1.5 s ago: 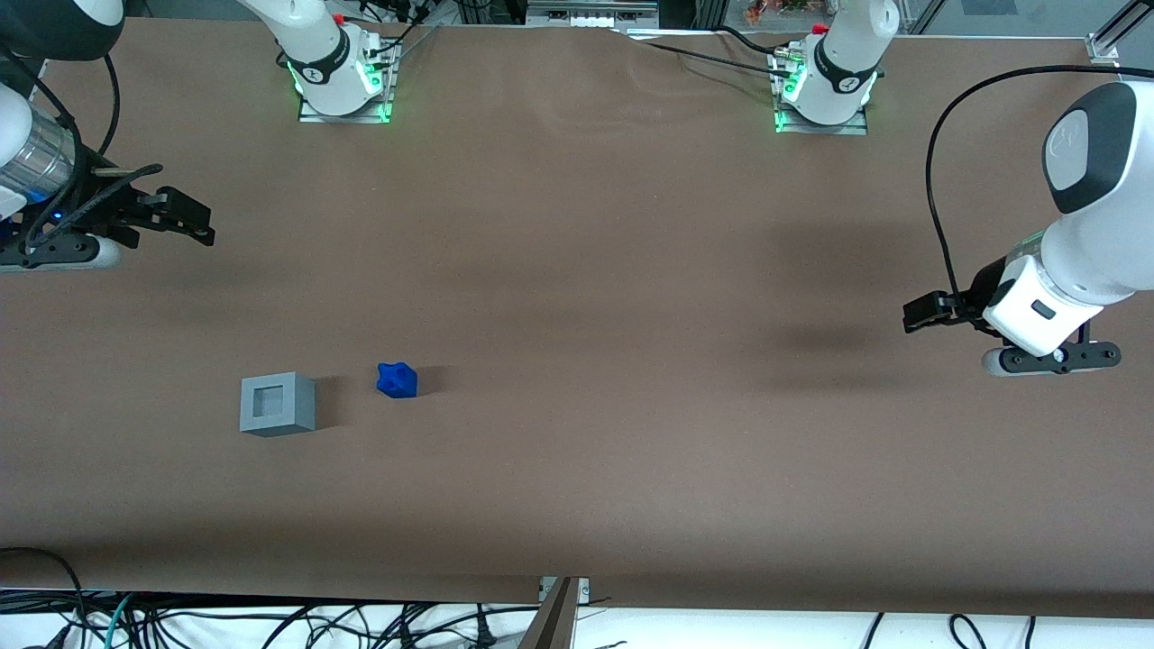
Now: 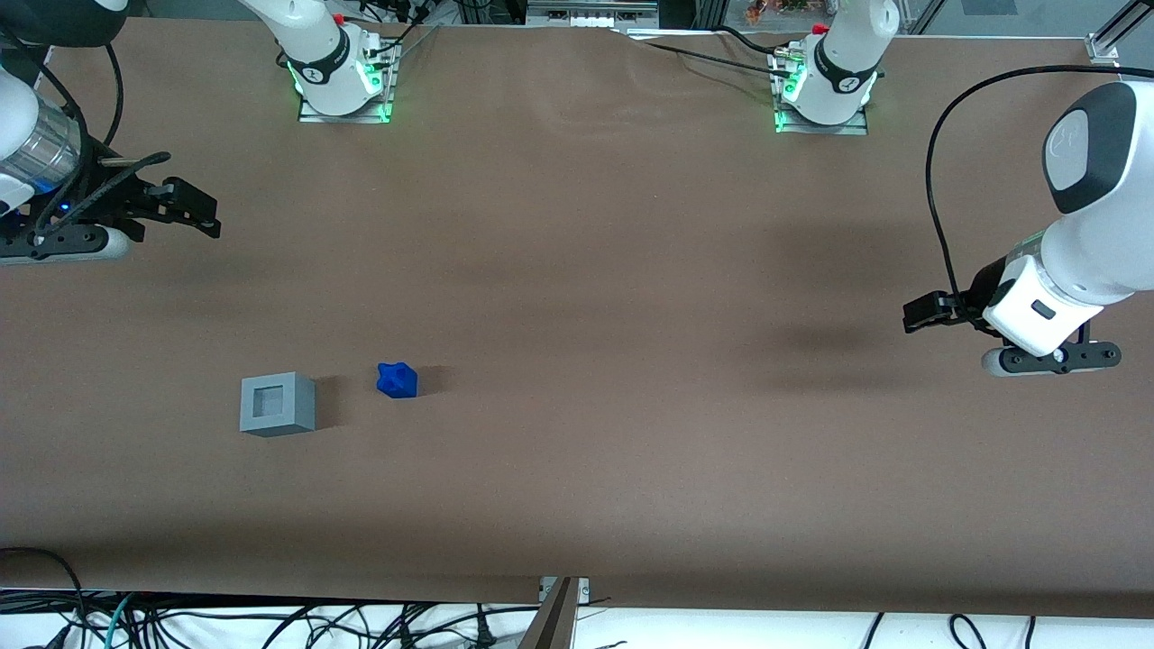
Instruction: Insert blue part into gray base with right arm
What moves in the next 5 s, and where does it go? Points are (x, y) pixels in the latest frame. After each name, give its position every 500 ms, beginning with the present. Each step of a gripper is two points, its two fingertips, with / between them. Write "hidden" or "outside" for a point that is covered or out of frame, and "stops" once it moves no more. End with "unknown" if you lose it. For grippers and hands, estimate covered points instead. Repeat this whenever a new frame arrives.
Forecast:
gripper: (145, 236)/(214, 231) (145, 236)/(214, 231) (145, 236)/(214, 231) (146, 237)/(215, 232) (145, 239)/(214, 234) (155, 250)/(222, 245) (238, 317)/(298, 318) (365, 377)/(415, 380) (365, 378)/(413, 382) (371, 377)/(414, 381) (384, 383)/(412, 386)

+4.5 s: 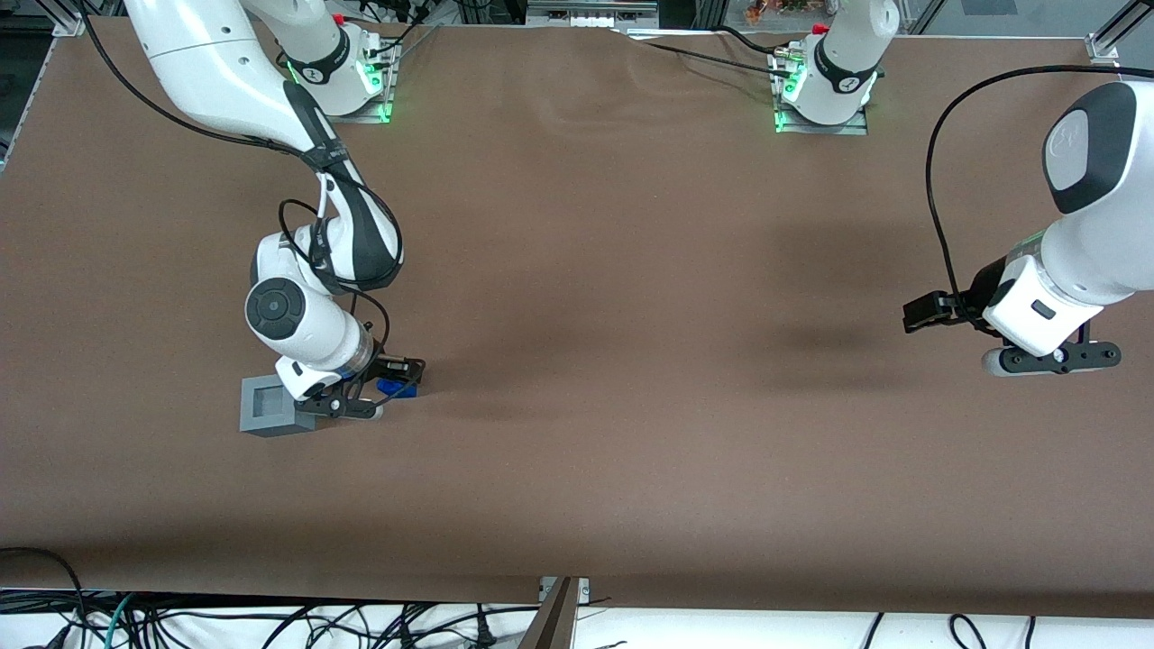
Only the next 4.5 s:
blue part: (397, 380) (397, 382) (357, 373) (264, 375) (248, 390) (257, 393) (262, 396) stops
gripper: (371, 377)/(414, 381) (384, 383)/(412, 386) (345, 376)/(373, 375) (239, 377)/(269, 371) (229, 394)/(257, 390) (236, 398)/(264, 395) (242, 401)/(270, 397) (245, 406)/(272, 402) (245, 410)/(275, 406) (223, 410)/(278, 404)

